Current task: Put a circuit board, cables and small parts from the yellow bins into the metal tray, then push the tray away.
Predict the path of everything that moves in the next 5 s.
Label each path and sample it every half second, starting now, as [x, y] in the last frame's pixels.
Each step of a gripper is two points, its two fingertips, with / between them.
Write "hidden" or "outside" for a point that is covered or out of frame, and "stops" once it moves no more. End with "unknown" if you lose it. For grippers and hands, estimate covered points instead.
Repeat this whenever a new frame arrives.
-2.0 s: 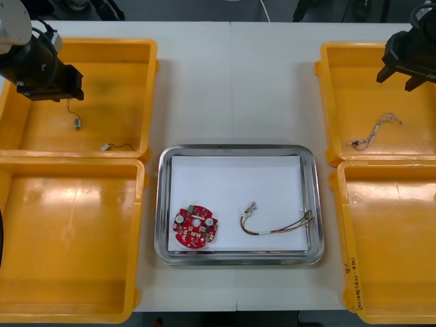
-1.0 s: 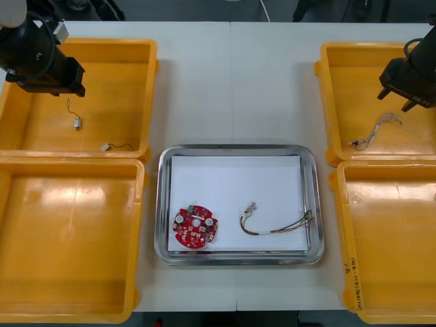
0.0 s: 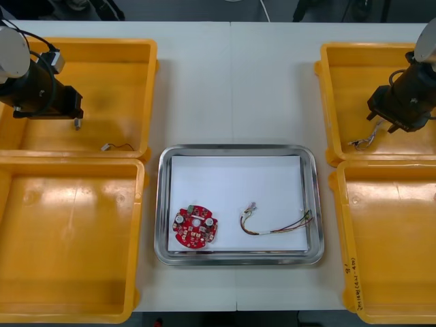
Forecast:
small silver motor with wire: [75, 118] [75, 118] [75, 118] [75, 118] hidden hidden [59, 108] hidden hidden hidden hidden
grey cable bundle: [375, 132] [375, 132] [375, 132] [375, 126] [382, 116] [395, 105] [399, 81] [380, 87] [369, 99] [362, 111] [355, 122]
robot's left gripper: [84, 115]/[64, 115] [85, 117]/[65, 117] [89, 118]/[70, 117] [92, 123]/[73, 122] [92, 125]/[78, 124] [87, 124]/[83, 124] [75, 116]/[70, 115] [76, 100]/[71, 99] [150, 126]/[145, 125] [186, 157]/[181, 156] [201, 173]/[196, 172]
robot's right gripper: [368, 119]/[385, 130] [365, 124]/[382, 135] [362, 124]/[378, 135] [368, 129]/[368, 129] [375, 117]/[376, 117] [393, 100]/[394, 101] [398, 70]/[399, 70] [378, 78]/[378, 78] [356, 91]/[356, 91] [367, 104]/[367, 104] [348, 121]/[348, 121]

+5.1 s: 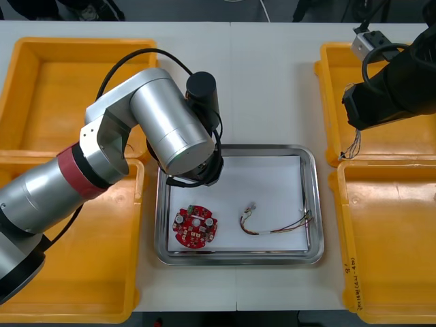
grey cable bundle: [354, 125] [354, 125] [354, 126] [354, 126] [346, 137] [331, 158] [312, 171] [281, 181] [276, 182] [269, 185] [269, 184]
robot's left gripper: [201, 175]/[197, 174] [203, 181]/[197, 180] [213, 184]/[193, 178] [206, 168]/[184, 163] [173, 133]/[150, 131] [146, 119]/[123, 116] [136, 116]/[115, 111] [132, 122]/[112, 119] [128, 122]/[109, 116] [125, 135]/[107, 130] [128, 143]/[111, 136]
robot's right gripper: [348, 121]/[349, 121] [349, 122]/[350, 122] [349, 122]/[350, 122] [350, 122]/[350, 122] [344, 128]/[345, 128] [322, 164]/[322, 164] [310, 168]/[310, 167] [278, 179]/[278, 179] [271, 181]/[271, 181] [264, 185]/[264, 184] [264, 184]/[264, 184]

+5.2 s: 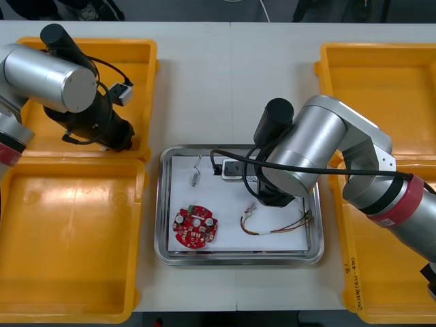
robot's left gripper: [131, 147]/[114, 140] [132, 146]/[124, 142] [129, 143]/[129, 143] [119, 145]/[119, 145] [107, 124]/[107, 124] [105, 118]/[104, 118] [113, 115]/[113, 115] [131, 117]/[120, 115] [136, 119]/[116, 114] [138, 124]/[118, 120] [135, 124]/[114, 125]
robot's right gripper: [264, 184]/[264, 184] [263, 194]/[264, 174] [268, 196]/[269, 175] [273, 181]/[280, 159] [265, 140]/[284, 128] [312, 107]/[336, 105] [376, 108]/[401, 111] [416, 135]/outside [432, 162]/outside [432, 163]/outside [434, 169]/outside

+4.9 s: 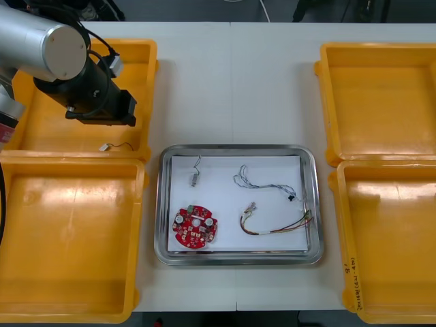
small silver motor with wire: [113, 146] [113, 146] [113, 146] [113, 145] [112, 143] [111, 138] [110, 134] [106, 120] [103, 93] [131, 77] [168, 80]
robot's left gripper: [136, 124]/[116, 123] [126, 129]/[106, 132] [120, 139]/[100, 142] [116, 139]/[96, 142] [121, 149]/[101, 148] [114, 150]/[108, 149] [113, 149]/[108, 148] [103, 129]/[98, 129] [94, 105]/[89, 105] [121, 81]/[115, 79] [183, 107]/[177, 107]
robot's right gripper: [433, 166]/outside [434, 174]/outside stops

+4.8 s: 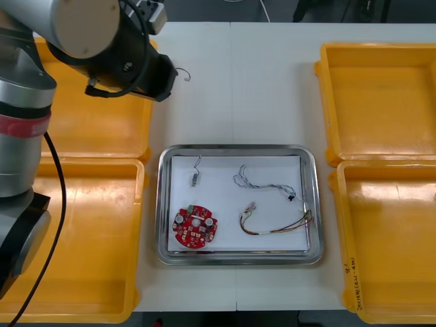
small silver motor with wire: [168, 80] hidden hidden hidden hidden [212, 170] stops
robot's left gripper: [160, 91]/[154, 90] [204, 136]/[198, 135] [207, 171]/[202, 171] [210, 176]/[203, 174] [218, 176]/[197, 172] [210, 165]/[186, 162] [169, 129]/[144, 129] [116, 100]/[91, 98] [86, 108]/[62, 107] [54, 134]/[29, 135] [42, 152]/[15, 153]
robot's right gripper: [435, 175]/outside [435, 175]/outside [435, 175]/outside [435, 176]/outside [435, 176]/outside [435, 176]/outside [435, 176]/outside [429, 174]/outside [376, 164]/[398, 157] [320, 180]/[337, 164] [297, 212]/[310, 190]

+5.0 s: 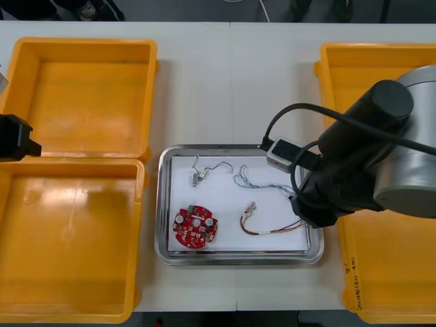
small silver motor with wire: [196, 173] [196, 173] [196, 173] [196, 173] [196, 173] [196, 173] [196, 173] [196, 173] [198, 172] [197, 169] [194, 157]
small silver motor with wire: [212, 170] hidden [212, 170] [212, 170] [212, 170] [212, 170] [212, 170] [213, 170] [214, 170] [213, 167] [211, 155]
grey cable bundle: [264, 183] hidden [264, 183] [264, 183] [264, 183] [264, 183] [264, 183] [264, 183] [265, 184] [264, 181] [262, 169]
metal tray with white liner: [239, 205] [239, 205] [239, 205] [239, 205] [239, 205] [239, 205] [239, 205] [239, 205] [240, 204] [239, 201] [236, 189]
round red circuit board: [195, 227] [195, 227] [195, 227] [195, 227] [195, 227] [195, 227] [195, 227] [195, 226] [196, 225] [195, 222] [193, 209]
multicoloured cable: [275, 222] hidden hidden hidden [275, 222] [275, 222] [275, 222] [275, 222] [276, 223] [275, 219] [272, 206]
robot's right gripper: [297, 212]/[310, 190] [237, 225]/[247, 202] [229, 246]/[233, 221] [241, 262]/[241, 236] [246, 265]/[245, 240] [240, 277]/[239, 252] [237, 276]/[237, 251] [236, 266]/[237, 257] [236, 265]/[236, 257] [235, 263]/[236, 256] [234, 247]/[234, 240]

